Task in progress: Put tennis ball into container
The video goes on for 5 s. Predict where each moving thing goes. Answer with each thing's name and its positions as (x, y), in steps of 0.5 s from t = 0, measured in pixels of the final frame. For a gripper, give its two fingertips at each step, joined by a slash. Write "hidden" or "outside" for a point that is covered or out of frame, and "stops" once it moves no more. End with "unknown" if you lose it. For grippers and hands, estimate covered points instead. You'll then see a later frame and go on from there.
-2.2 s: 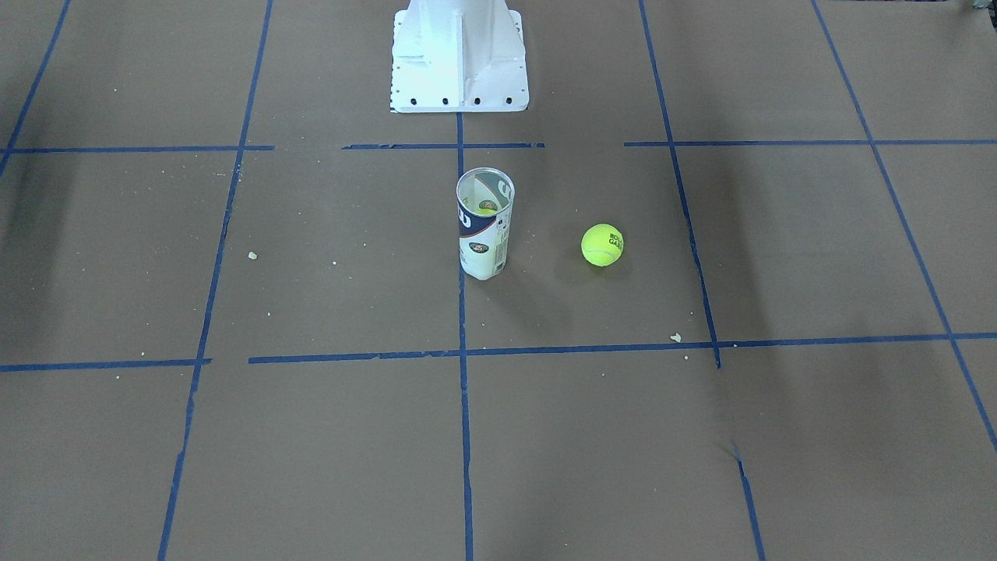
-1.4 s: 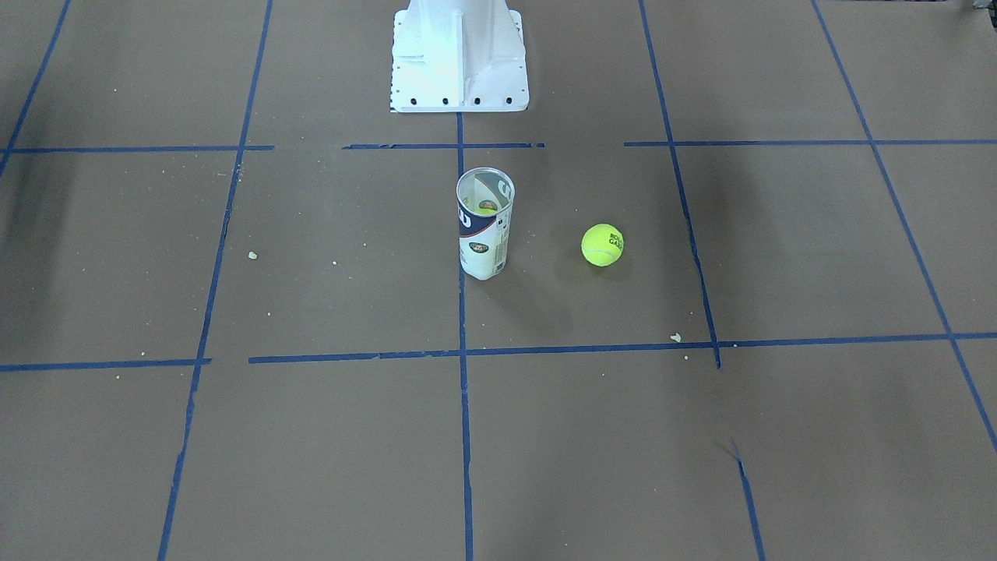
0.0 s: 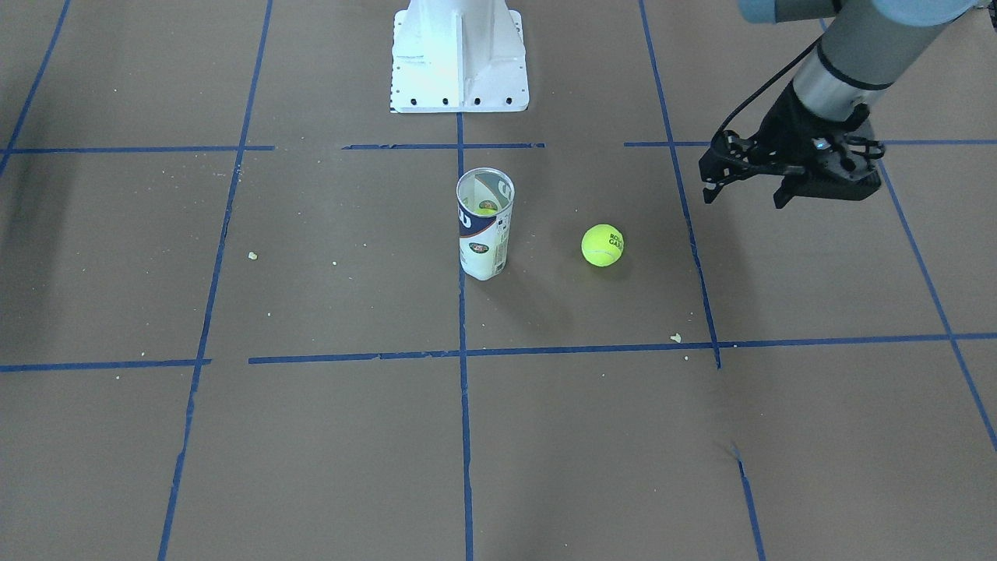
yellow tennis ball: (601, 245) (601, 245) (601, 245) (601, 245) (601, 245) (604, 243) (614, 236) (623, 229) (615, 205) (591, 164) (561, 157)
robot's left gripper: (740, 209)/(677, 205) (663, 225)/(607, 226) (639, 235)/(588, 237) (626, 236)/(576, 237) (624, 237)/(574, 239) (625, 242)/(575, 243) (626, 246)/(578, 247) (629, 245)/(592, 246) (660, 194)/(616, 197) (609, 153)/(563, 158) (533, 157)/(488, 164)

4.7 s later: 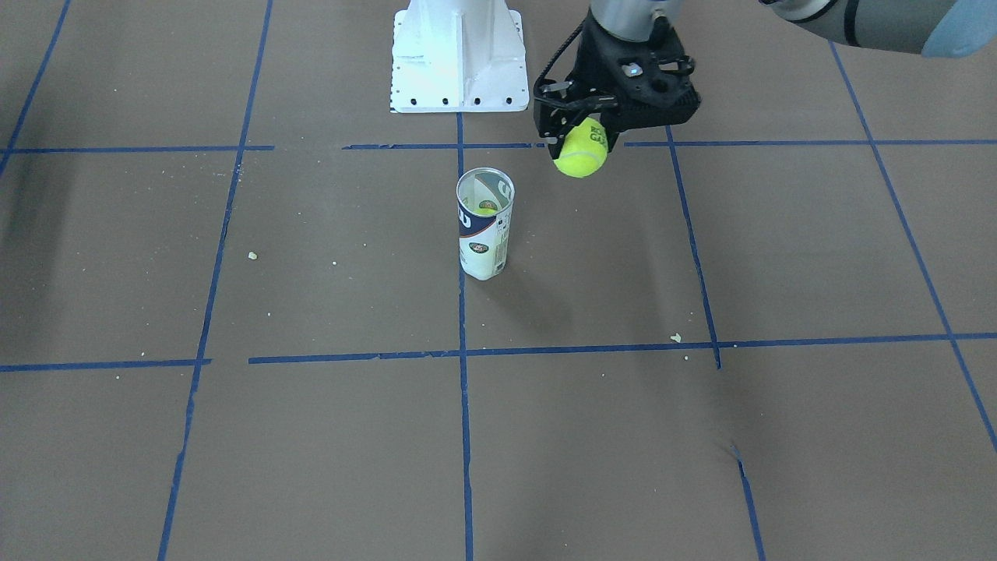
yellow tennis ball: (581, 148) (547, 162) (513, 177) (494, 188) (488, 197) stops
robot's left gripper: (566, 149)/(521, 156) (527, 166)/(482, 173) (520, 183)/(476, 189) (523, 180)/(468, 187) (533, 166)/(467, 172) (597, 179)/(532, 178) (813, 249)/(742, 238) (992, 245)/(921, 238) outside outside outside

